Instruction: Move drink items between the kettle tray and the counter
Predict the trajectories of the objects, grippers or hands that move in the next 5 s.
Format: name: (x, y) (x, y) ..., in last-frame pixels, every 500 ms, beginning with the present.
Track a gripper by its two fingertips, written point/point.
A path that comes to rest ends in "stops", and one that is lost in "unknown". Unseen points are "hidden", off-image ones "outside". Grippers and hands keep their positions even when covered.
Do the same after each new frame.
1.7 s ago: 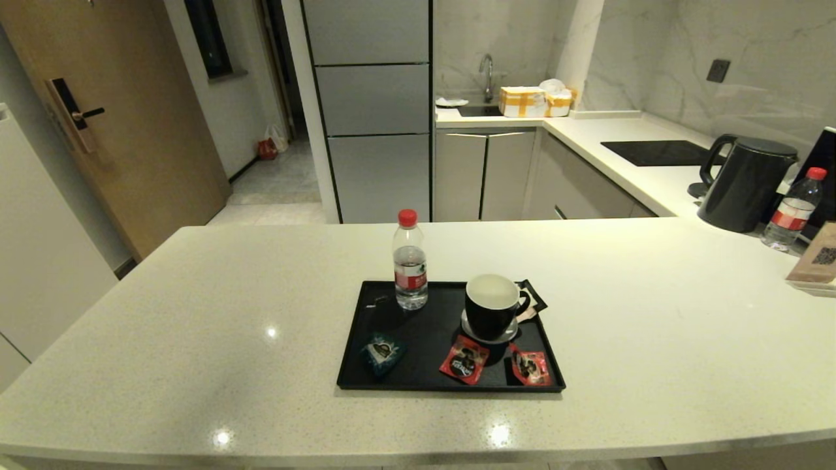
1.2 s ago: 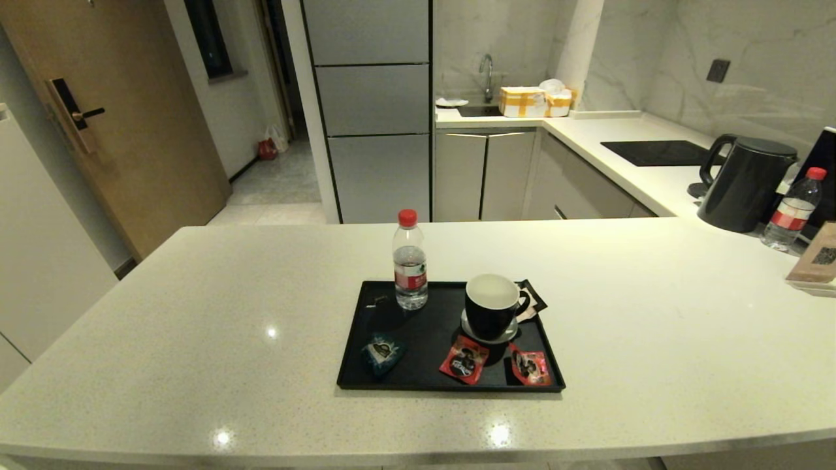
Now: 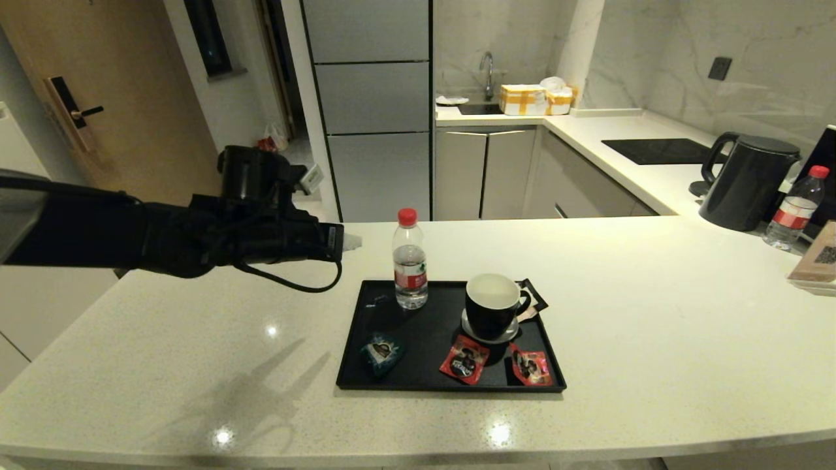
clear water bottle with red cap: (410, 261) (410, 261) (410, 261) (410, 261) (409, 259) (395, 240) (370, 224) (337, 245) (304, 265) (283, 280) (283, 282)
robot's left gripper: (329, 236)/(358, 239) (357, 240)/(402, 249) (369, 252)/(419, 265) (374, 247)/(423, 257) (381, 246)/(427, 255) (393, 249)/(417, 253) (329, 208)/(358, 210) (261, 234)/(292, 232) (262, 256)/(292, 253) (267, 280)/(295, 278) (267, 282)/(296, 280)

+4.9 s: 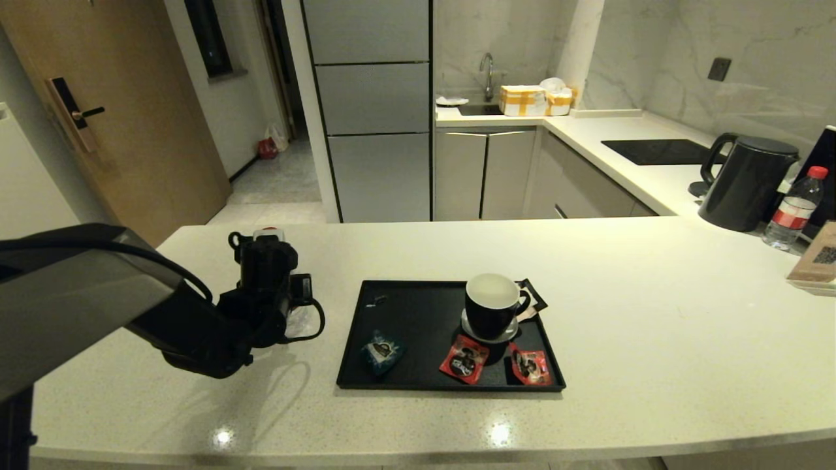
robot's left gripper: (267, 282)/(296, 280) (267, 285)/(295, 283) (262, 288)/(300, 285) (253, 282)/(304, 278) (229, 285)/(292, 281) (191, 277)/(269, 272) (163, 281)/(176, 280) (46, 377)/(50, 378) (220, 362)/(250, 377) (327, 354)/(379, 362) (356, 342)/(414, 329)

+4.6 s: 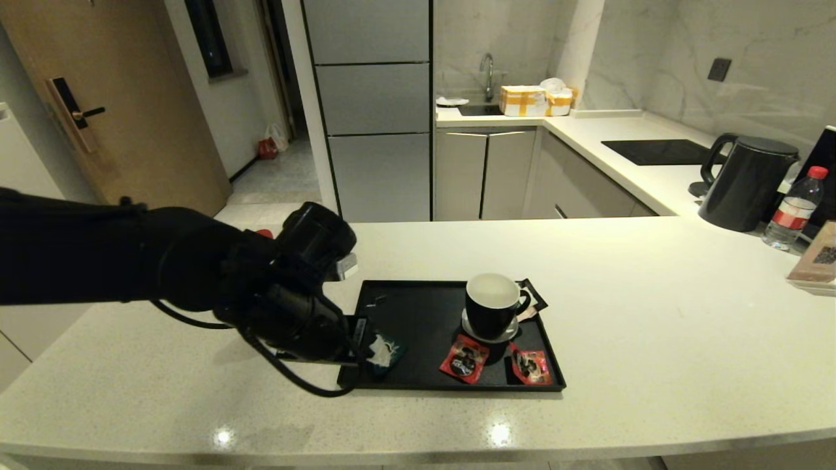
dark green tea packet: (381, 354) (381, 354) (381, 354) (381, 354) (383, 354) (385, 351) (360, 350) (294, 358) (272, 361) (279, 363) (283, 364)
robot's left gripper: (333, 350)/(388, 354) (355, 346)/(412, 331) (349, 351)/(409, 335) (347, 357)/(406, 342) (355, 353)/(402, 339) (377, 346)/(380, 345) (372, 332)/(374, 332) (286, 343)/(289, 342) (249, 361)/(251, 360) (263, 367)/(276, 361) (246, 367)/(292, 347)

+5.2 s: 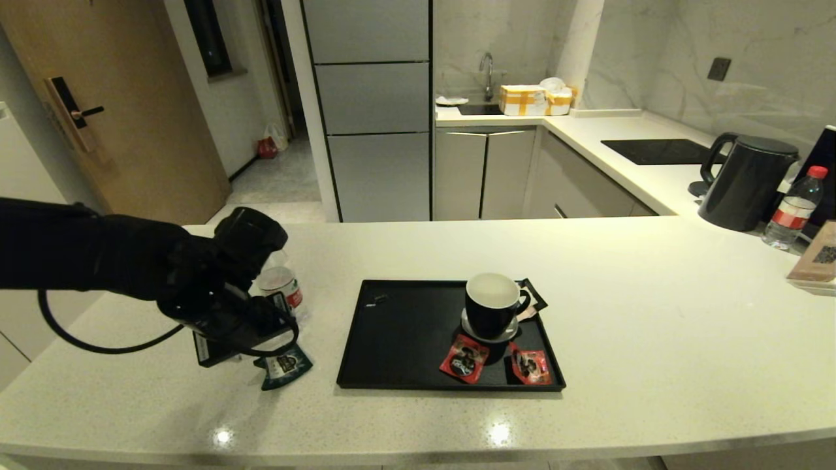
robot's left gripper: (240, 350)/(295, 326) (268, 352)/(342, 337) (311, 362)/(353, 360) (274, 336)/(277, 335) outside outside outside outside stops

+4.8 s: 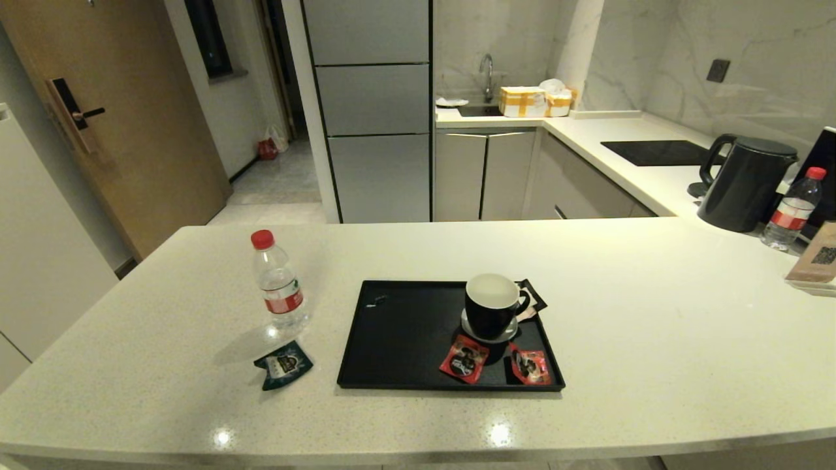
robot's left gripper: outside outside outside outside (208, 377)/(211, 377) (265, 326)/(293, 319) (242, 351)/(294, 337) (227, 371)/(289, 350) (245, 368)/(304, 344) (257, 365)/(297, 349) (277, 355)/(280, 354)

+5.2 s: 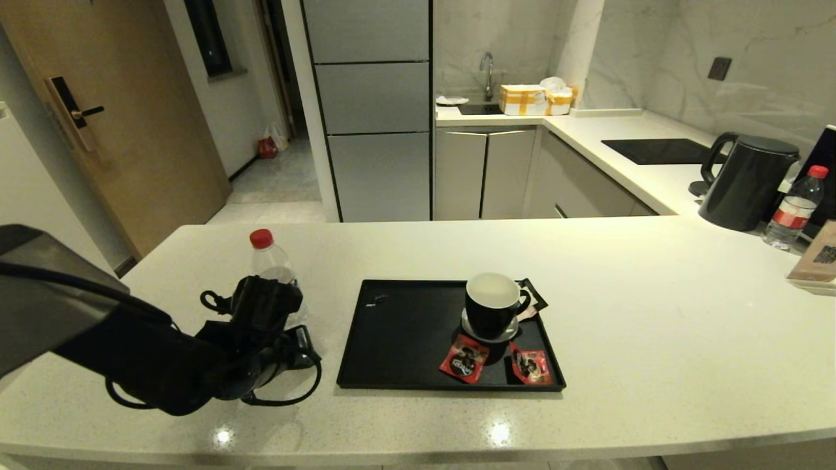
dark green tea packet: (295, 352) (355, 324) (372, 343) (378, 351) stops
robot's left gripper: (285, 347)/(288, 346) (350, 311)/(353, 311) (378, 326)/(381, 326) (369, 339)/(389, 338) (345, 338)/(389, 334) (269, 362)/(319, 353) (258, 361)/(261, 361) (265, 351)/(271, 350) (247, 330)/(287, 323) (236, 312)/(289, 306) (243, 307)/(300, 303)

